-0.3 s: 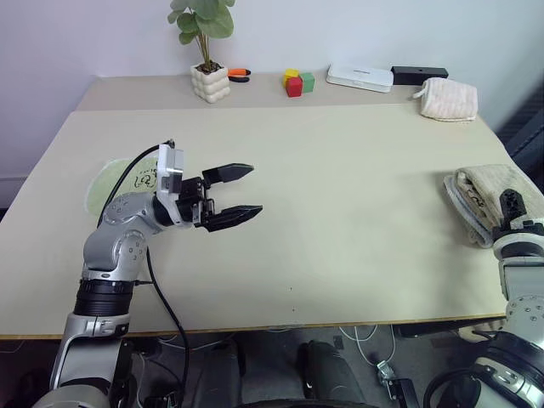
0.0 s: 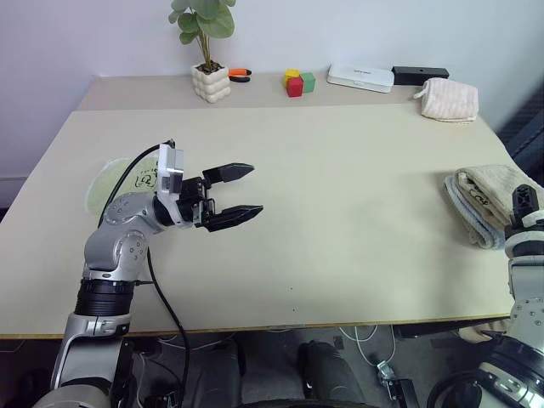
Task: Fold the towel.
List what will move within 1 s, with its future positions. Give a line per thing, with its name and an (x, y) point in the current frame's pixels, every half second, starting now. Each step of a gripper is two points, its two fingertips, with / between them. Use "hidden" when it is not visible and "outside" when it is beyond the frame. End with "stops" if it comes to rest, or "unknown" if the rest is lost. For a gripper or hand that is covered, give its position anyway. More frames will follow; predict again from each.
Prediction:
left gripper: (254, 167)/(264, 207) (259, 167)/(269, 206) (270, 158)/(279, 198)
right gripper: (524, 185)/(507, 219) (536, 202)/(519, 237) (436, 166)/(485, 161)

